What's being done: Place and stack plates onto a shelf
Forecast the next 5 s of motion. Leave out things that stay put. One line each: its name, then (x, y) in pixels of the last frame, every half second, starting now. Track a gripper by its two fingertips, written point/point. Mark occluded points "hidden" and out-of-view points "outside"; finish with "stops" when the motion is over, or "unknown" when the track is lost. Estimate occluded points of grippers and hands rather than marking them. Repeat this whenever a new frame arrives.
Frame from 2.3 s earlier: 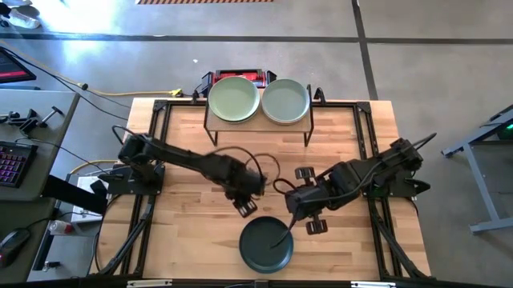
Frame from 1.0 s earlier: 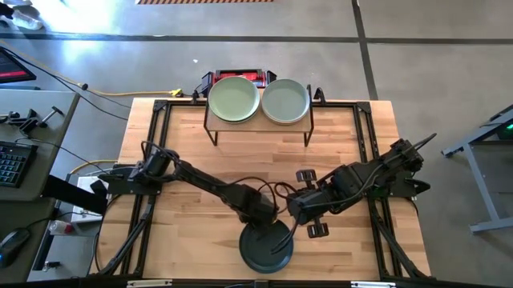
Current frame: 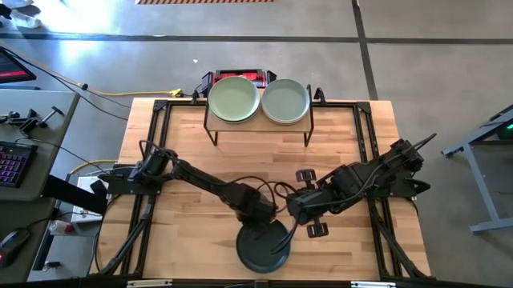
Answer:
dark teal plate: (263, 245) (255, 218) (248, 171) (239, 126) (232, 99) (232, 95) (233, 97) stops
robot's left gripper: (249, 222)/(249, 223) (239, 198)/(239, 198) (226, 156)/(226, 156) (213, 114)/(213, 114) (208, 92)/(208, 92) (209, 93)/(209, 93) (211, 91)/(211, 91) (209, 91)/(212, 91) (208, 80)/(211, 81) (190, 87)/(193, 89) (172, 115)/(174, 117)
robot's right gripper: (299, 210)/(298, 206) (296, 201)/(295, 197) (295, 180)/(295, 176) (293, 159)/(293, 155) (292, 142)/(292, 138) (289, 134)/(290, 131) (289, 134)/(290, 130) (289, 134)/(290, 130) (289, 135)/(290, 132) (301, 131)/(302, 128) (304, 139)/(306, 136)

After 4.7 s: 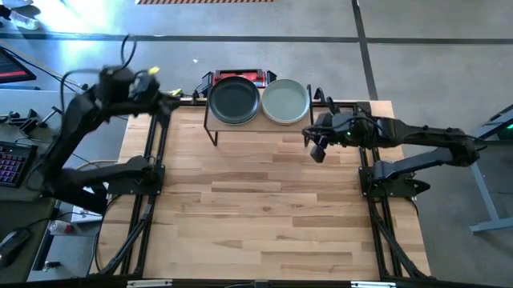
robot's left gripper: (181, 98)/(183, 101) (171, 124)/(173, 127) (176, 128)/(177, 131) (191, 135)/(192, 138) (196, 136)/(197, 139) (194, 134)/(196, 137) (194, 134)/(196, 137) (194, 134)/(196, 137) (197, 139)/(198, 142) (199, 145)/(200, 149) (200, 147)/(200, 151)
robot's right gripper: (302, 132)/(304, 129) (304, 145)/(305, 142) (300, 152)/(301, 149) (301, 158)/(302, 155) (304, 164)/(305, 161) (307, 167)/(307, 164) (307, 168)/(308, 165) (308, 168)/(309, 166) (309, 168)/(309, 165) (314, 159)/(315, 156) (323, 153)/(323, 150)

